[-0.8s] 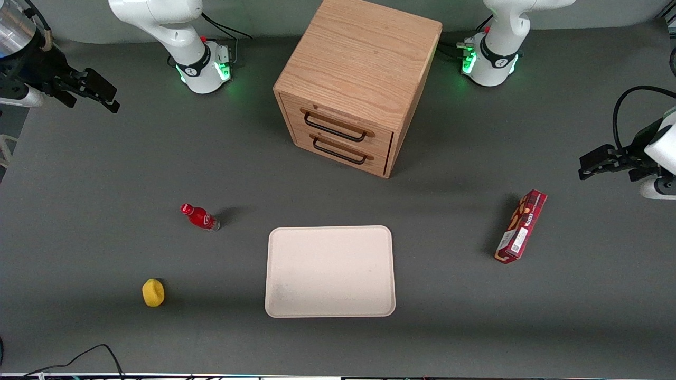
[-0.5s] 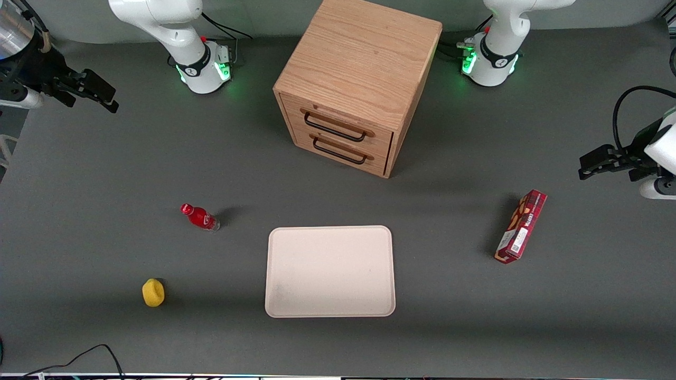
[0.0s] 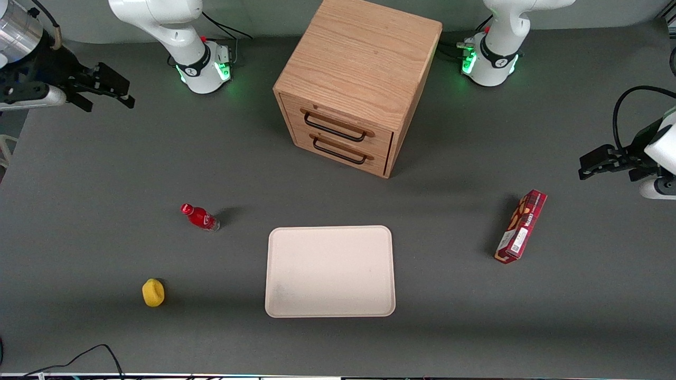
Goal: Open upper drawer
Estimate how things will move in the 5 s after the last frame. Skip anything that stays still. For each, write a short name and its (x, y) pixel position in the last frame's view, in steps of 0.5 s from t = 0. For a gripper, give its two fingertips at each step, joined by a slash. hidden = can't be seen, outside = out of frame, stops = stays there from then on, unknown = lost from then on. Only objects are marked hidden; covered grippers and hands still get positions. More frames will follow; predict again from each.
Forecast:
wooden upper drawer with black handle: (354, 88) (354, 88) (354, 88) (354, 88) (354, 88) (352, 91) (341, 114) (331, 137) (325, 148) (320, 159) (315, 170)
left gripper: (132, 106)/(129, 97) (215, 93)/(208, 81) (302, 99)/(296, 86) (318, 109)/(312, 99) (330, 120)/(325, 112) (338, 133)/(334, 127) (325, 159)/(321, 153) (313, 185)/(309, 179) (295, 193)/(288, 186) (276, 200)/(267, 192) (257, 204)/(246, 196)

